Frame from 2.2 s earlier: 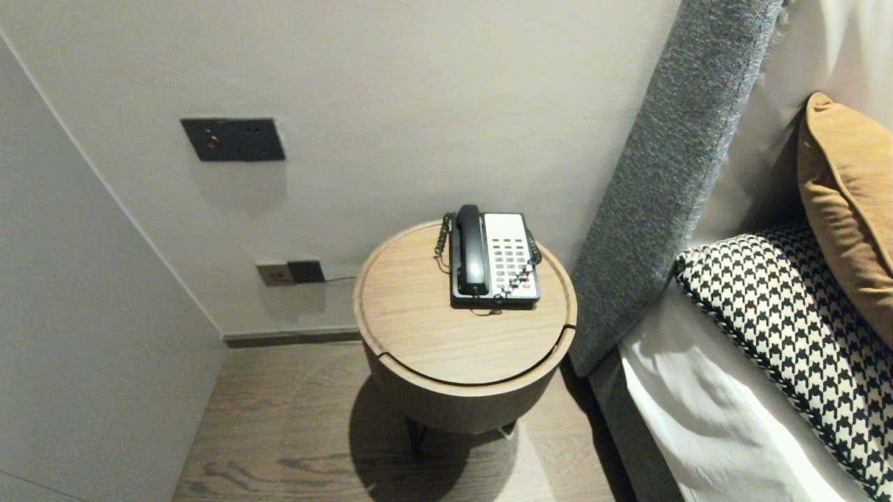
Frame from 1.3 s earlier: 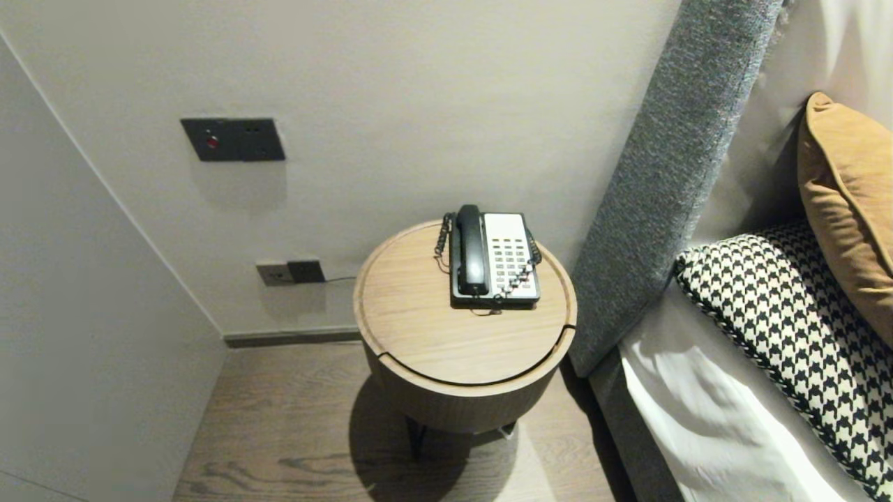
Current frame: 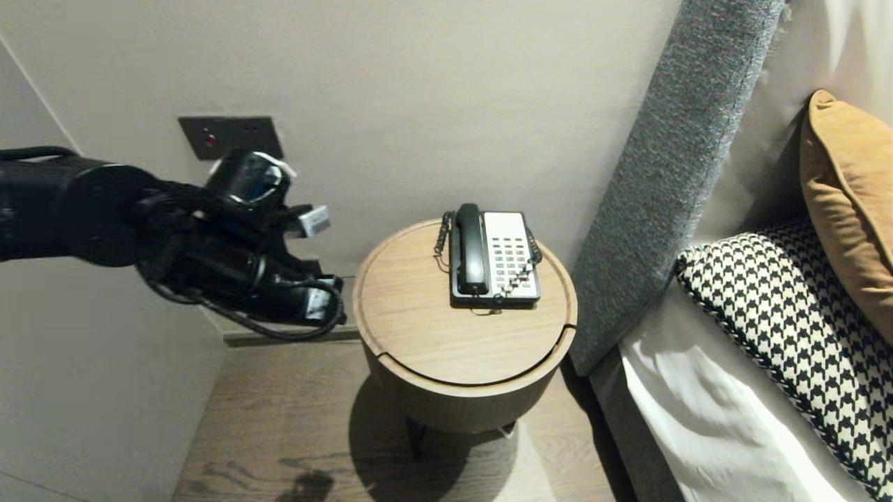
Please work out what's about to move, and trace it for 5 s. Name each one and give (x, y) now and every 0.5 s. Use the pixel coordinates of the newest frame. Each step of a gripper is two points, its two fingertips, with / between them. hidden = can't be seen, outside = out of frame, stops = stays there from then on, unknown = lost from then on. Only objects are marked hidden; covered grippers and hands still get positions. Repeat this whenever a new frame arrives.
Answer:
round wooden nightstand drawer: (467, 349) (467, 349) (467, 349) (467, 349) (469, 351) (477, 380) (484, 409) (493, 439) (498, 459) stops
robot's left gripper: (344, 321)/(345, 322) (412, 346)/(413, 346) (424, 361)/(425, 361) (425, 369)/(426, 369) (422, 378)/(423, 378) (417, 399)/(419, 399) (413, 431)/(414, 431) (409, 468)/(411, 469) (415, 473)/(417, 473) (454, 420)/(455, 421) (501, 434)/(501, 435)

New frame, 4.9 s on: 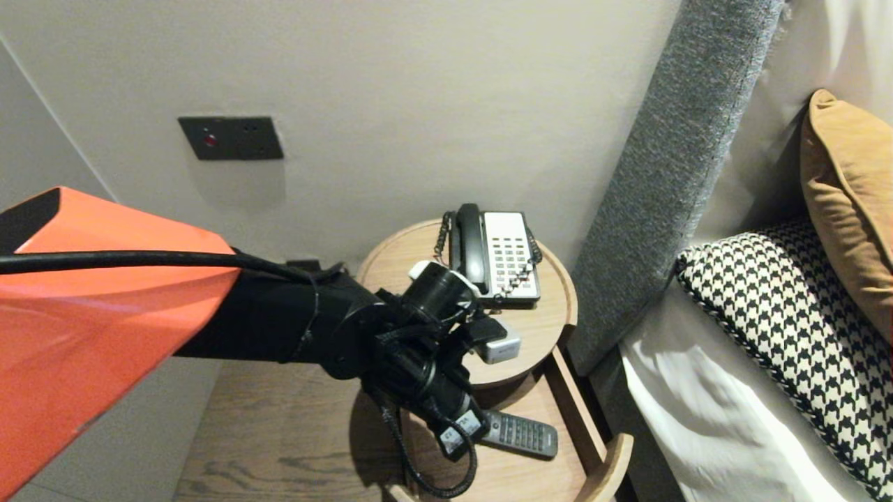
robot's left gripper: (485, 429)/(486, 431) (538, 462)/(538, 463) (563, 462)/(564, 463) (549, 473)/(550, 474) (542, 453)/(558, 483) (531, 423)/(549, 482) (525, 405)/(541, 472) (518, 405)/(534, 475) (515, 407)/(531, 476) (508, 415)/(523, 485) (500, 425)/(512, 497)

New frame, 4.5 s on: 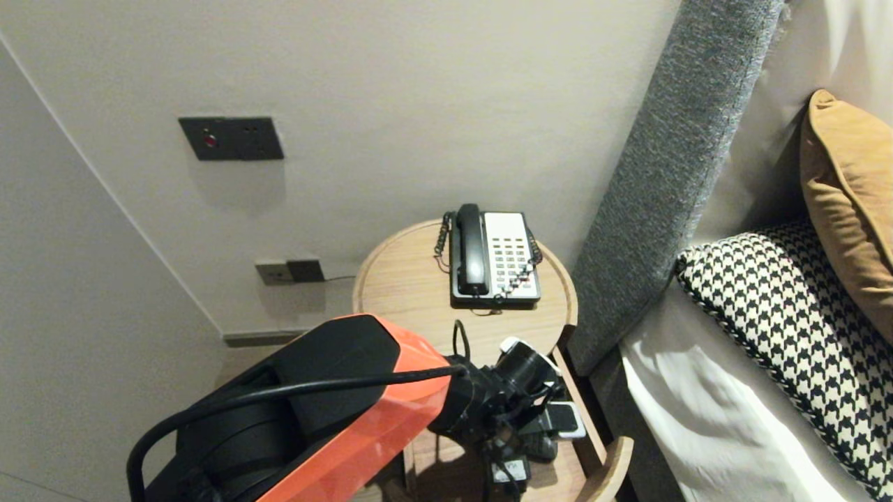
black remote control: (493, 435) (490, 440) (488, 446) (488, 455) (490, 461) (495, 458) (502, 450) (508, 436) (509, 420) (503, 398) (477, 364)
robot's left gripper: (508, 415)/(522, 485) (499, 426)/(512, 498) (499, 427)/(512, 500) (500, 438)/(509, 490) (503, 444)/(509, 480) (511, 440)/(518, 477) (517, 430)/(524, 468) (521, 411)/(530, 449) (523, 396)/(533, 435) (520, 378)/(532, 417) (487, 343)/(504, 378)

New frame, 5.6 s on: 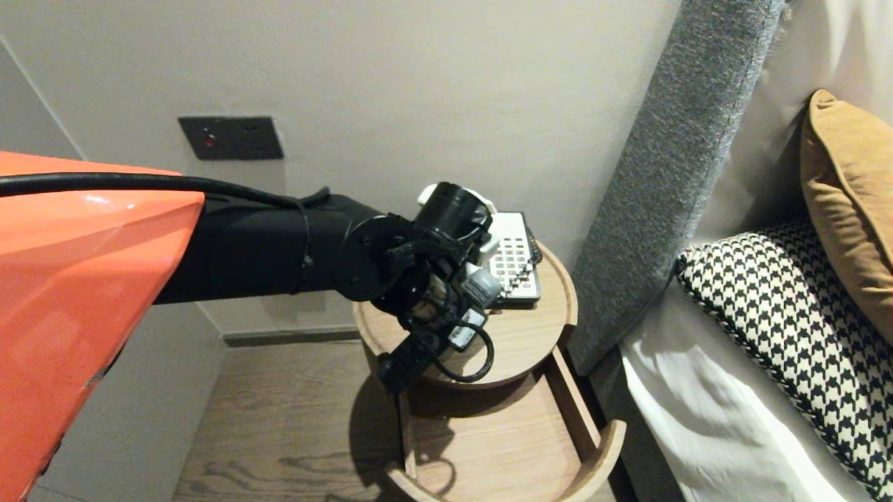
black remote control: (438, 332) (411, 312) (402, 314) (406, 316) (409, 319) (409, 325) (413, 324) (416, 317) stops
robot's left gripper: (443, 309)/(471, 329) (407, 295)/(438, 301) (389, 297)/(421, 296) (396, 305)/(426, 301) (398, 303)/(428, 297) (400, 311)/(429, 306) (404, 312)/(432, 307) (405, 300)/(432, 294) stops

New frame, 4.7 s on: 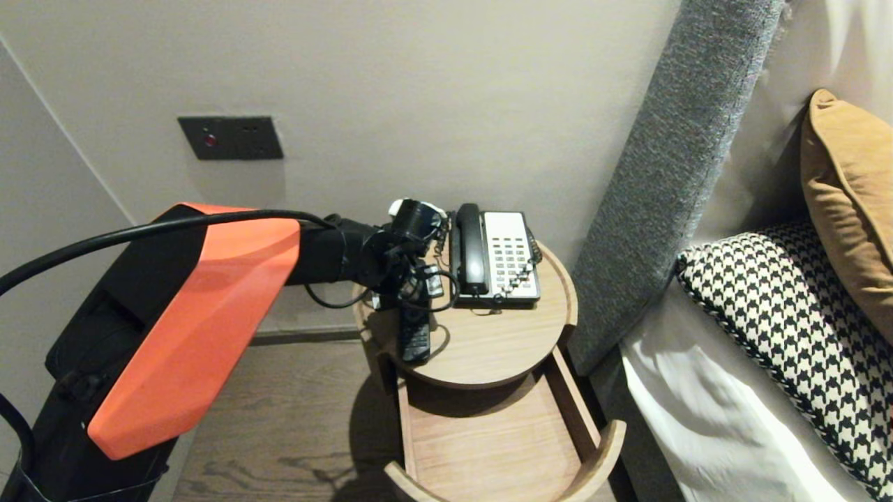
robot's left gripper: (406, 301)/(432, 295) (405, 302)/(431, 297) (402, 299)/(440, 291) (392, 275)/(442, 263) (346, 214)/(353, 212) (329, 278)/(331, 278) (333, 420)/(335, 421) (364, 471)/(365, 472) (395, 495)/(396, 496) outside outside

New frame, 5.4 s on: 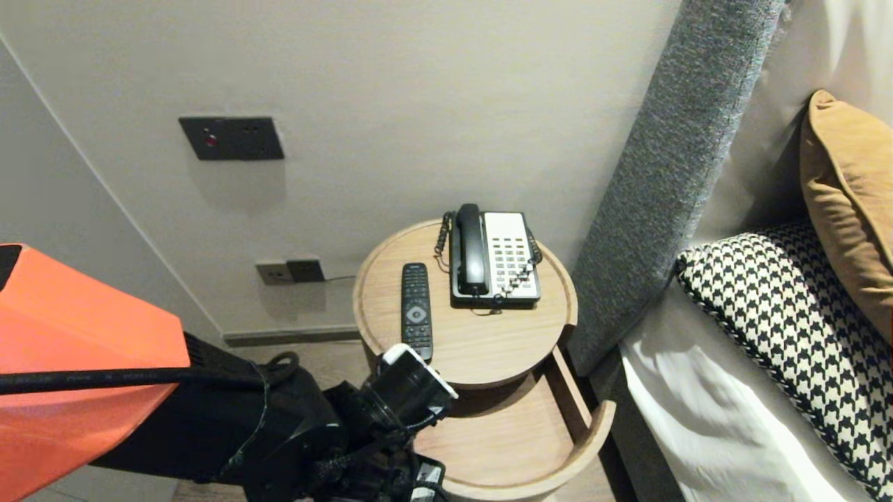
round wooden nightstand drawer: (488, 425) (481, 398) (473, 372) (468, 354) stops
robot's left gripper: (418, 484)/(419, 484) (418, 447)/(419, 447) (421, 417)/(422, 417) (419, 400)/(421, 401) (418, 391)/(419, 391) (411, 395)/(412, 395) (355, 389)/(356, 389) (200, 359)/(201, 358) (110, 450)/(112, 450) outside outside

